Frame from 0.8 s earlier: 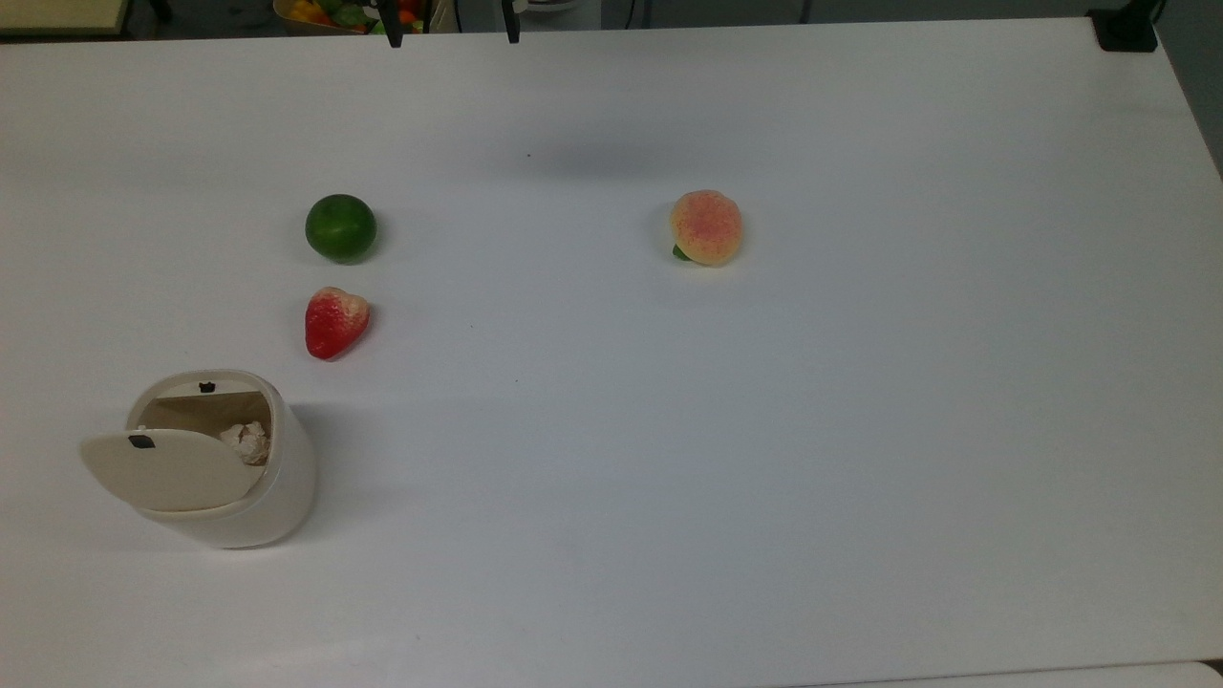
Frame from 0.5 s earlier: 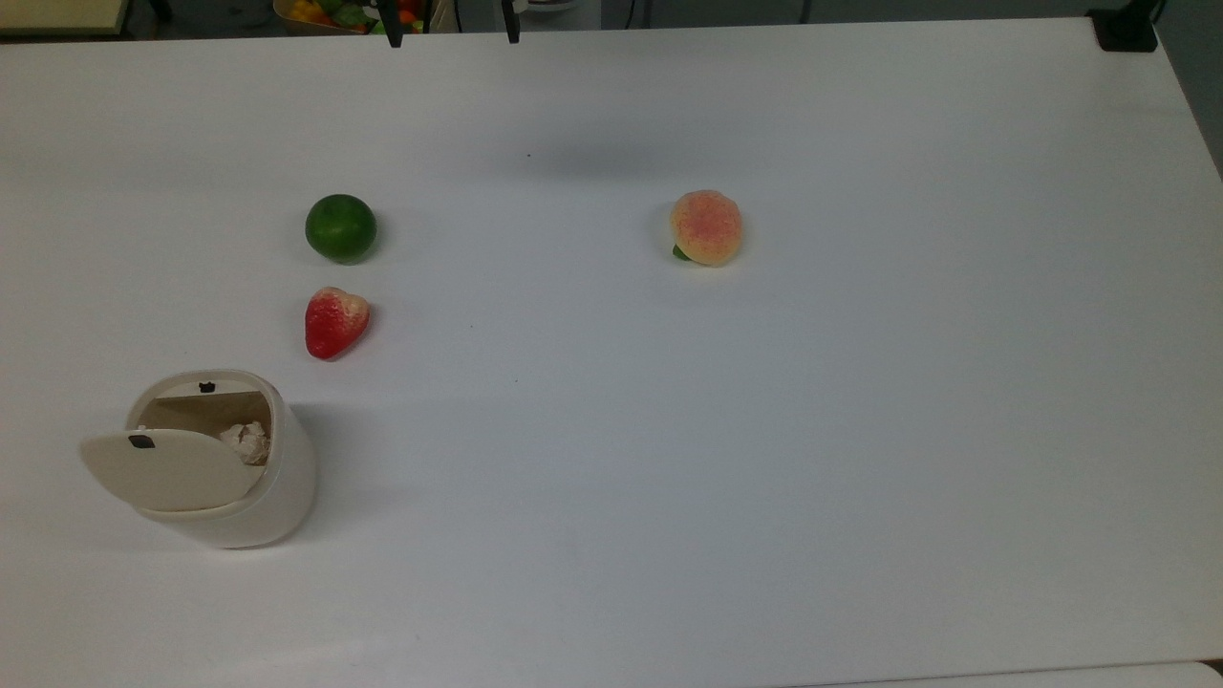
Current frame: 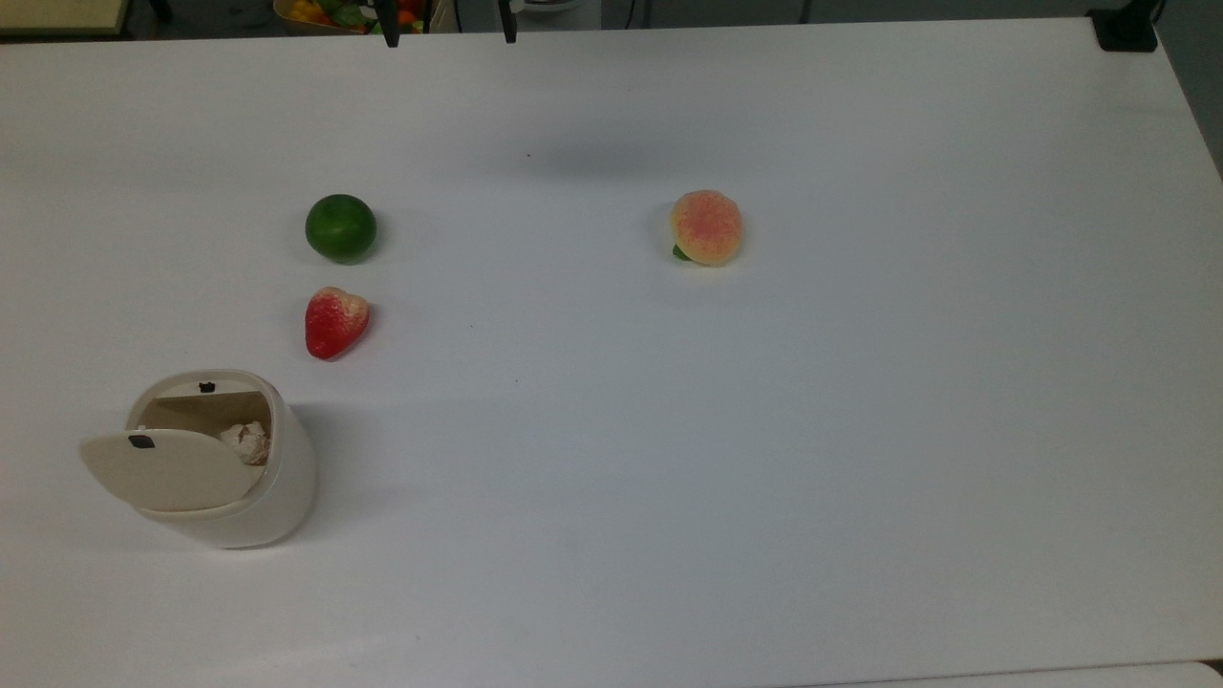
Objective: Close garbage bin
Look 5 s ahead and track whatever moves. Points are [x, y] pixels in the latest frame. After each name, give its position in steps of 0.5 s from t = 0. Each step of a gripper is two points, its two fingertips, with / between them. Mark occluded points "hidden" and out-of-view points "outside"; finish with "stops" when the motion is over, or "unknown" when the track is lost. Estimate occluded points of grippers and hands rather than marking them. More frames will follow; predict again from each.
gripper: [400, 43]/[507, 39] [428, 55]/[477, 52] [455, 60]/[457, 60] [424, 93]/[425, 93] [329, 176]/[329, 176] [211, 269]/[213, 269] [141, 358]/[142, 358] [124, 412]/[125, 412] [117, 453]/[119, 453] [127, 462]/[128, 462] [132, 449]/[133, 450]

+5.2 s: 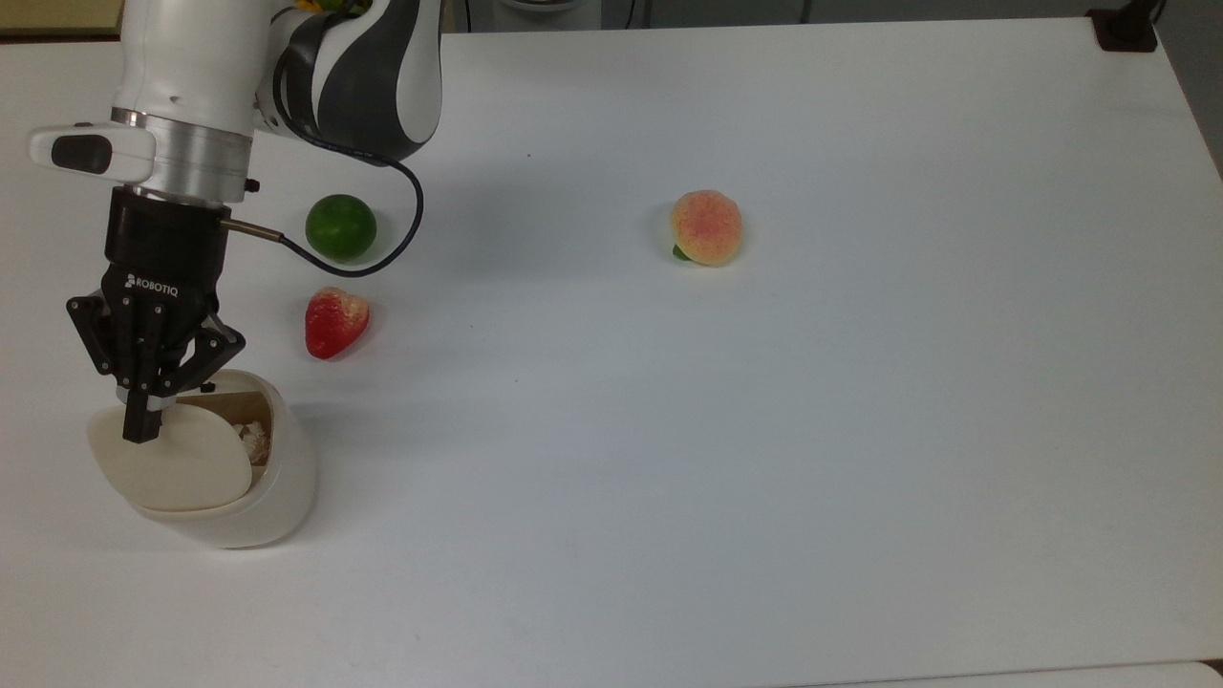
white garbage bin lid: [172, 457] [178, 446] [189, 440] stops
gripper: [137, 441]/[138, 441] [154, 423]/[155, 423] [169, 400]/[170, 400] [189, 393]/[190, 394] [196, 393]/[197, 393] [195, 393]/[196, 393] [175, 345]/[176, 345] [178, 214]/[240, 225] [229, 76]/[324, 89] outside/[459, 3] outside/[562, 4]

